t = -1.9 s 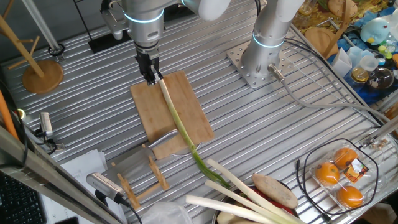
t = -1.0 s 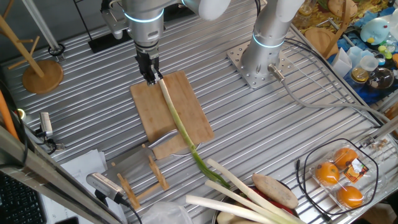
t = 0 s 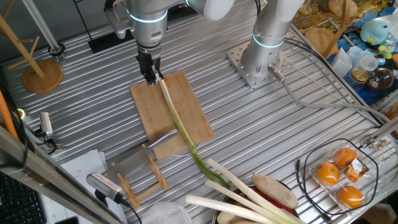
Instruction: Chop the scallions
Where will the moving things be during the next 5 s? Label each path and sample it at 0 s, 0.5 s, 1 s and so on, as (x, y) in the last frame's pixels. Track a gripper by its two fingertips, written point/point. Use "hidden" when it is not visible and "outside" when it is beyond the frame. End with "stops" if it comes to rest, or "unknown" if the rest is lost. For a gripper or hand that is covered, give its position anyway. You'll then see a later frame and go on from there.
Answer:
gripper: (151, 85)/(151, 85) (151, 85)/(151, 85) (151, 86)/(151, 86) (151, 86)/(151, 86) (151, 86)/(151, 86) (150, 87)/(150, 87) (146, 93)/(146, 93) (146, 105)/(144, 101) (148, 116)/(143, 108) stops

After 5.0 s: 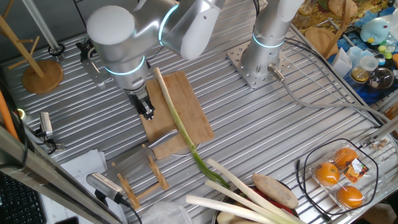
gripper: (148, 117)/(143, 109) (148, 117)/(142, 109) (148, 117)/(142, 109) (148, 120)/(143, 112) (147, 118)/(144, 113) (148, 120)/(143, 115) (146, 130)/(141, 123) (146, 147)/(141, 138) (143, 150)/(137, 141) (138, 154)/(133, 145) (135, 158)/(130, 149)

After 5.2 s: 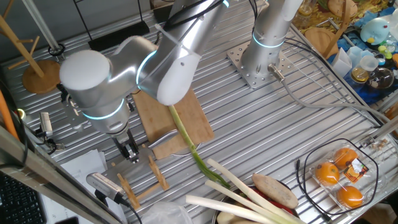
gripper: (136, 159)/(131, 150) (136, 158)/(134, 154) (136, 156)/(134, 152) (137, 157)/(134, 153) (138, 159)/(136, 155) (138, 160)/(136, 156) (138, 161)/(136, 157) (138, 161)/(136, 158) (137, 160)/(137, 160) (138, 159)/(138, 159) (138, 154)/(138, 154)

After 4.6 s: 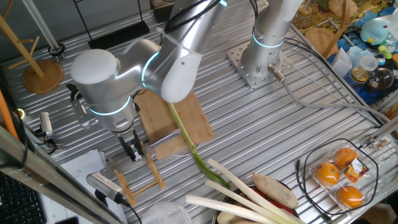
steel cleaver knife: (136, 157) (136, 152) (137, 146) (142, 138) (149, 122) (156, 106) (158, 97) (154, 93) (152, 90) stops
gripper: (138, 159)/(138, 159) (138, 154)/(138, 154) (139, 148)/(139, 147) (143, 141)/(143, 141) (150, 125)/(150, 124) (156, 110)/(156, 110) (161, 98)/(161, 98) (156, 95)/(155, 95) (155, 90)/(154, 90) stops

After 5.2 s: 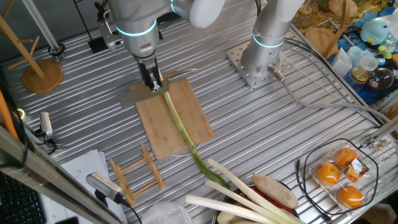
steel cleaver knife: (152, 90) (160, 86) (162, 78) (161, 77) (160, 73) (161, 73) (163, 71) (165, 71) (164, 72) (162, 75) (162, 75)
gripper: (154, 90)/(154, 90) (159, 89)/(159, 88) (164, 80)/(164, 80) (161, 79)/(161, 79) (162, 74)/(162, 74) (163, 74)/(163, 74) (165, 74)/(165, 73) (169, 72)/(169, 71) (168, 73)/(168, 73) (164, 76)/(164, 76) (164, 76)/(164, 76)

